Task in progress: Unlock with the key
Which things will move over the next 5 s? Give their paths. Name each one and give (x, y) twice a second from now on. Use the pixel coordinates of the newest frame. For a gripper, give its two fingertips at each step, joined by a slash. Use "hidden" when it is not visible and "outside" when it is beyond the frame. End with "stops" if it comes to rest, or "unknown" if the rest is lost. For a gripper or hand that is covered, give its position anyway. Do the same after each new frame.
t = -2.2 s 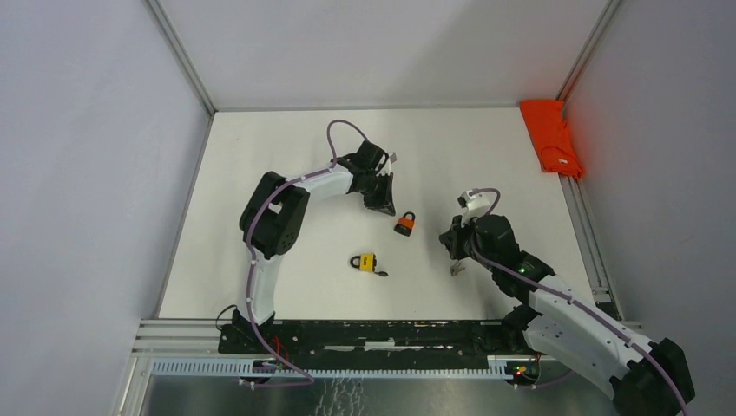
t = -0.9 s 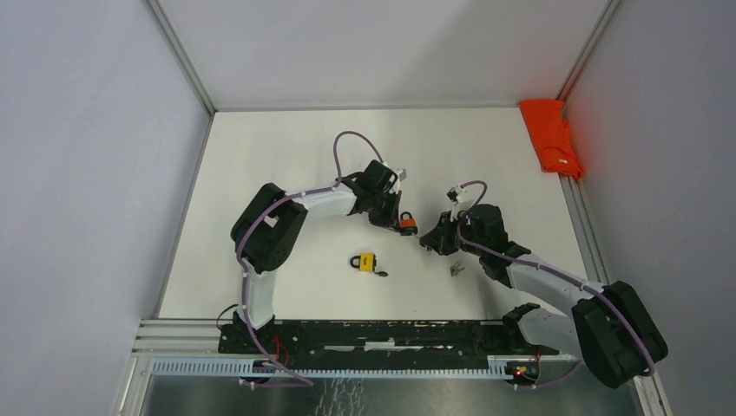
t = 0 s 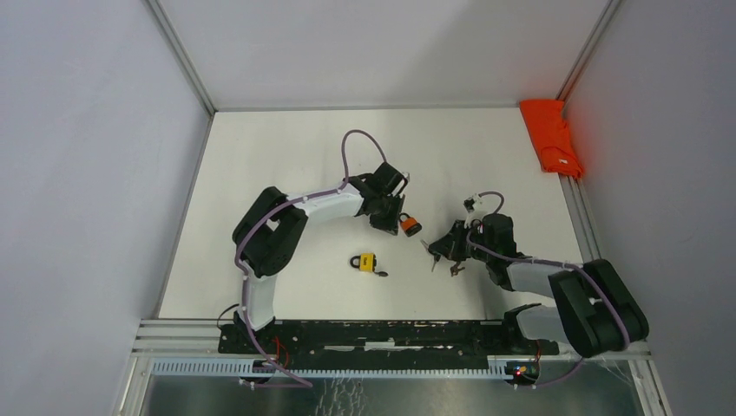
orange padlock: (409, 224) (409, 224) (409, 224) (410, 222) (410, 221) (410, 219) (410, 216) (409, 213) stops
black-headed keys on a ring: (432, 254) (427, 248) (428, 250) (429, 247) (429, 242) (430, 239) (428, 237) (427, 233) (427, 231) (424, 229) (432, 223)
robot's left gripper: (396, 233)/(396, 233) (402, 216)/(402, 216) (402, 219)/(402, 219) (405, 218)/(405, 218) (406, 218)/(406, 218) (406, 214)/(406, 214) (407, 212)/(407, 212) stops
robot's right gripper: (431, 246)/(431, 246) (425, 240)/(425, 240) (426, 241)/(426, 241) (429, 231)/(429, 231) (427, 231)/(427, 231) (426, 230)/(426, 230) (425, 228)/(425, 228) (424, 224)/(424, 224) stops

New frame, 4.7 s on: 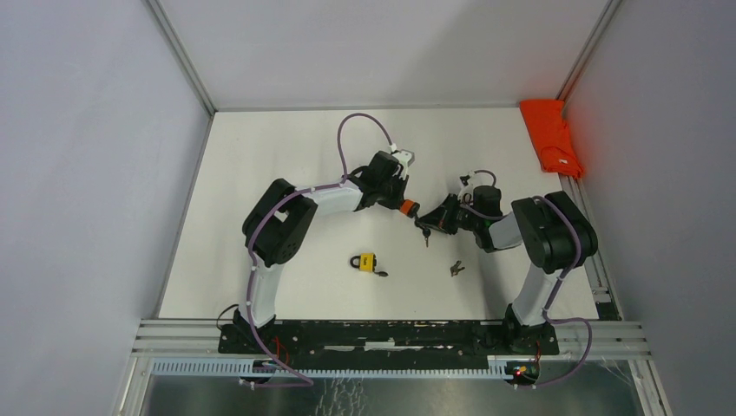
orange padlock: (407, 207) (405, 215) (402, 220) (399, 221) (399, 221) (399, 221) (399, 221) (399, 221) (399, 221) (401, 219) (408, 211)
black-headed keys on a ring: (423, 229) (440, 219) (455, 217) (458, 229) (456, 229) (451, 230) (444, 222) (449, 215) (449, 218) stops
robot's left gripper: (404, 205)/(404, 205) (404, 212)/(404, 212) (397, 218)/(397, 218) (394, 221)/(394, 221) (394, 221)/(394, 221) (393, 219)/(393, 219) (389, 207)/(395, 211) (383, 222)/(389, 225) (386, 215)/(394, 218) (389, 219)/(389, 219) (396, 206)/(396, 206)
robot's right gripper: (419, 221)/(419, 221) (431, 216)/(431, 216) (456, 211)/(456, 211) (453, 221)/(453, 221) (451, 218)/(451, 218) (445, 223)/(445, 223) (443, 215)/(443, 215) (453, 212)/(453, 212) (452, 215)/(452, 215) stops

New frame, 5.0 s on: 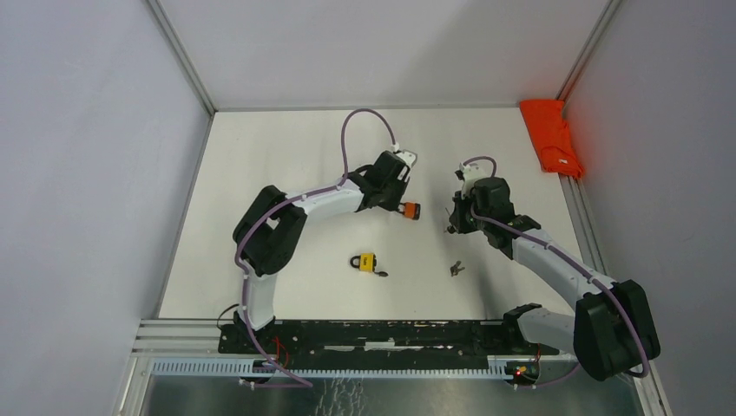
robot's left gripper: (397, 204)/(397, 204) (411, 176)/(411, 176) (400, 201)/(414, 209) (402, 209)/(420, 218) (406, 208)/(415, 212) (415, 208)/(415, 208) (410, 213)/(410, 213) (392, 195)/(392, 195) (384, 198)/(401, 209) (394, 201)/(406, 215) (383, 206)/(396, 222)

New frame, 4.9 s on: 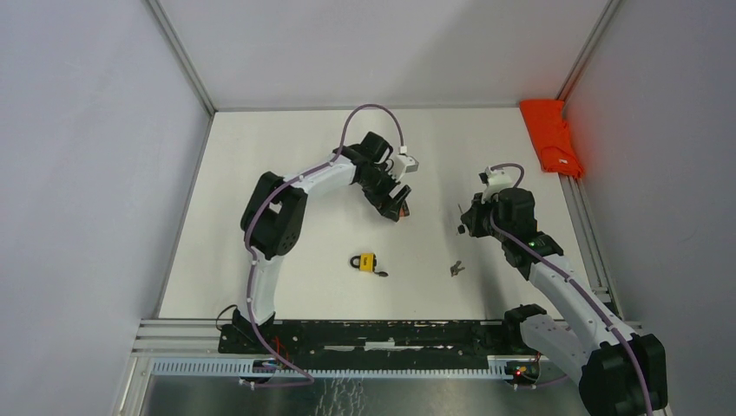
black-headed keys on a ring: (462, 222) (462, 222) (462, 222) (462, 222) (458, 224) (448, 230) (423, 252) (400, 269) (380, 274) (376, 280) (378, 283)
robot's left gripper: (385, 204)/(398, 220) (385, 198)/(398, 217) (395, 205)/(405, 226) (398, 207)/(404, 219) (399, 207)/(404, 217) (418, 223)/(421, 237) (365, 245)/(367, 262) (341, 244)/(342, 261) (346, 258)/(344, 275) stops
robot's right gripper: (463, 216)/(463, 216) (463, 217)/(463, 217) (463, 217)/(463, 217) (463, 217)/(463, 217) (461, 218)/(461, 218) (443, 223)/(443, 223) (426, 240)/(426, 240) (404, 267)/(404, 267) (377, 271)/(377, 271) (373, 278)/(373, 278) (376, 279)/(376, 279)

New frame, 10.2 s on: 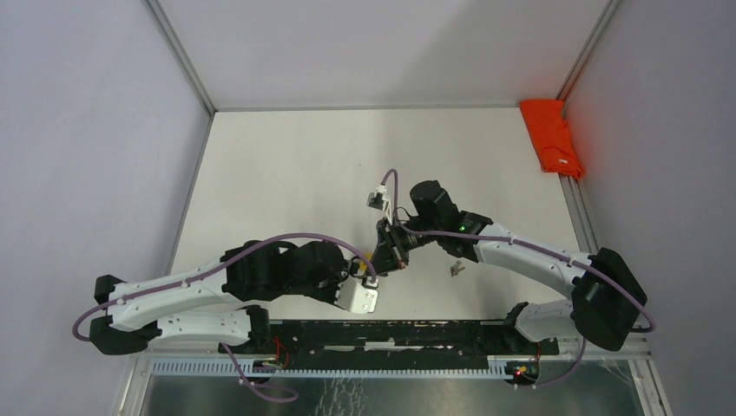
orange padlock: hidden hidden hidden (347, 249) (327, 274) (303, 296) (302, 297) (273, 299) (276, 293) (284, 291) (272, 313)
black-headed keys on a ring: (369, 276) (363, 268) (377, 253) (398, 237) (400, 236) (388, 247) (374, 251) stops
robot's left gripper: (342, 268)/(338, 285) (342, 270)/(339, 287) (356, 253)/(358, 270) (354, 235)/(361, 253) (325, 260)/(329, 281) (309, 286)/(308, 309) (313, 285)/(311, 309) (277, 284)/(273, 308) (278, 282)/(275, 305) (295, 275)/(294, 299) (281, 300)/(271, 324)
robot's right gripper: (365, 273)/(365, 273) (359, 268)/(359, 268) (373, 253)/(373, 253) (397, 220)/(397, 220) (398, 229)/(398, 229) (382, 232)/(382, 232) (370, 237)/(370, 237) stops

